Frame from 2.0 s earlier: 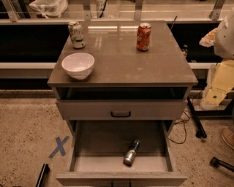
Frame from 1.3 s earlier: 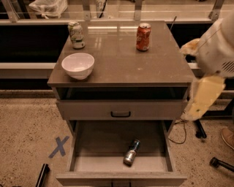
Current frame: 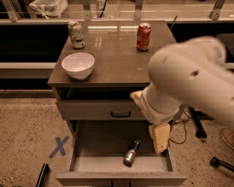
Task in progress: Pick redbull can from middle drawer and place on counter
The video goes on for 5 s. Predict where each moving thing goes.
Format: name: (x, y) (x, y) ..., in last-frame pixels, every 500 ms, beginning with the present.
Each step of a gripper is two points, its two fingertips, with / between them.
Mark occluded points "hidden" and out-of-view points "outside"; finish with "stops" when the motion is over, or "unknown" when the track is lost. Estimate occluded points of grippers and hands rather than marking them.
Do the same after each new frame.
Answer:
robot gripper with yellow fingers: (131, 95)/(158, 152) (133, 109)/(167, 154) (130, 108)/(167, 148) (130, 115)/(171, 141) (132, 122)/(173, 142) (131, 127)/(171, 146) (124, 142)/(163, 158) (118, 150)/(155, 162) (117, 149)/(149, 160) (119, 149)/(142, 158) (122, 152)/(136, 156)

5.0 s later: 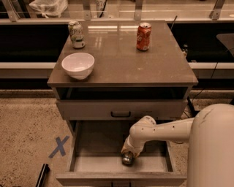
silver and blue Red Bull can: (130, 151) (130, 147) (130, 144) (146, 135) (162, 127) (171, 111) (176, 87) (161, 84) (146, 80) (136, 78) (136, 78)
robot gripper with yellow fingers: (122, 152)/(136, 156) (122, 148)/(135, 153) (123, 143)/(135, 150) (139, 135)/(148, 141) (156, 126)/(162, 133) (165, 112)/(171, 118) (169, 90)/(176, 95) (153, 86)/(164, 91) (137, 82)/(151, 87) (126, 80)/(143, 84) (126, 80)/(142, 84)

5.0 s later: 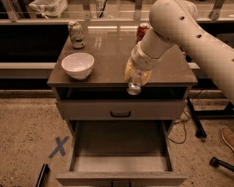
silver and blue Red Bull can: (136, 78) (136, 78) (136, 78) (136, 78) (136, 78) (136, 78) (136, 78) (134, 78) (131, 77) (146, 64) (149, 57)
robot gripper with yellow fingers: (126, 80)/(142, 84) (126, 80)/(142, 84) (126, 80)/(142, 84) (126, 80)/(142, 84) (126, 80)/(142, 84) (126, 80)/(142, 84) (126, 80)/(142, 84) (124, 79)/(140, 84) (120, 79)/(136, 84) (135, 66)/(151, 72) (138, 58)/(154, 65)

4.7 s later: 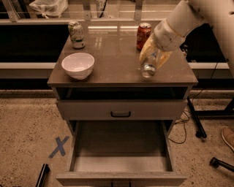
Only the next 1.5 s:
silver and blue Red Bull can: (151, 60) (148, 56) (144, 51) (134, 56)
robot gripper with yellow fingers: (140, 62)/(156, 68) (137, 56)/(153, 63) (134, 51)/(149, 59) (125, 46)/(146, 61)

